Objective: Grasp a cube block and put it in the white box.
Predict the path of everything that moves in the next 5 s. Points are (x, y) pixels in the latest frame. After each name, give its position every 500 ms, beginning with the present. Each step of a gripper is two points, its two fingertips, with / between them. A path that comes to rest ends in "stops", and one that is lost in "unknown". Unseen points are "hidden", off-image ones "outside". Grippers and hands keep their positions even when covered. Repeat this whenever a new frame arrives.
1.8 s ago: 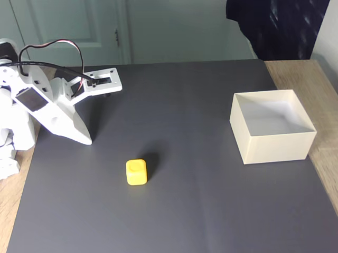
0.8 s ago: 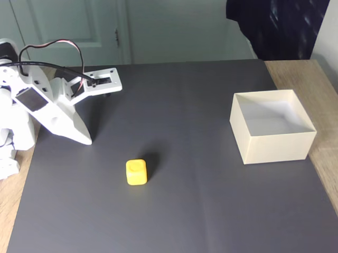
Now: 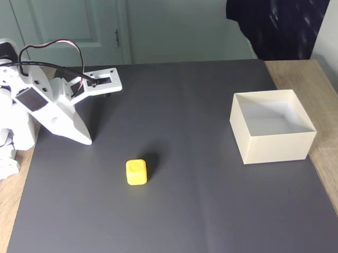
gripper: (95, 140)/(95, 140) (95, 140)/(95, 140) (95, 140)/(95, 140) (95, 141)/(95, 141) (103, 140)/(108, 133) (114, 123)/(119, 116) (135, 134)/(146, 123) (143, 155)/(171, 134) (137, 170)/(168, 152) (133, 180)/(165, 162) (132, 186)/(166, 169)

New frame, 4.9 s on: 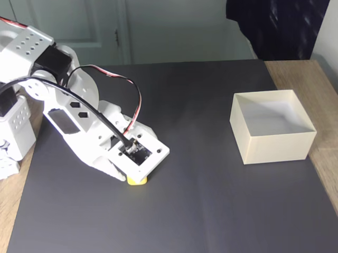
yellow cube: (136, 172) (136, 172) (136, 172) (137, 172) (134, 167) (130, 160) (130, 157) stops
gripper: (134, 185)/(169, 167) (136, 192)/(165, 178) (140, 193)/(162, 182) (145, 189)/(162, 179) (148, 182)/(156, 177) (148, 177)/(152, 175) (149, 164)/(163, 154) (141, 163)/(172, 143) (125, 173)/(161, 154) (132, 171)/(163, 152) (134, 166)/(168, 145)

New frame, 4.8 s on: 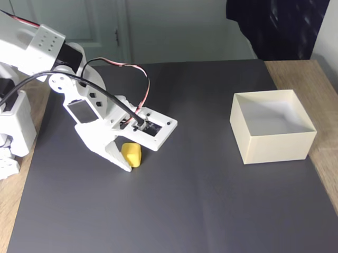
yellow cube: (131, 155) (131, 154) (131, 157) (120, 174) (108, 189) (108, 189) (108, 189) (109, 189) (113, 185) (129, 162) (145, 140)
gripper: (135, 167)/(166, 148) (124, 165)/(160, 144) (119, 168)/(145, 155) (120, 172)/(130, 167) (112, 154)/(131, 144) (98, 163)/(118, 155) (101, 191)/(123, 184) (106, 199)/(128, 194) (109, 197)/(130, 192) (107, 196)/(118, 193) (126, 170)/(137, 165)

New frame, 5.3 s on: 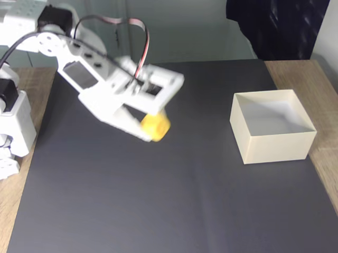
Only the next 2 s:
yellow cube: (155, 126) (217, 83) (256, 79) (270, 103) (275, 123)
gripper: (161, 130)/(171, 122) (234, 77)/(241, 66) (266, 92)/(272, 81) (287, 106)/(293, 95) (294, 112)/(308, 87)

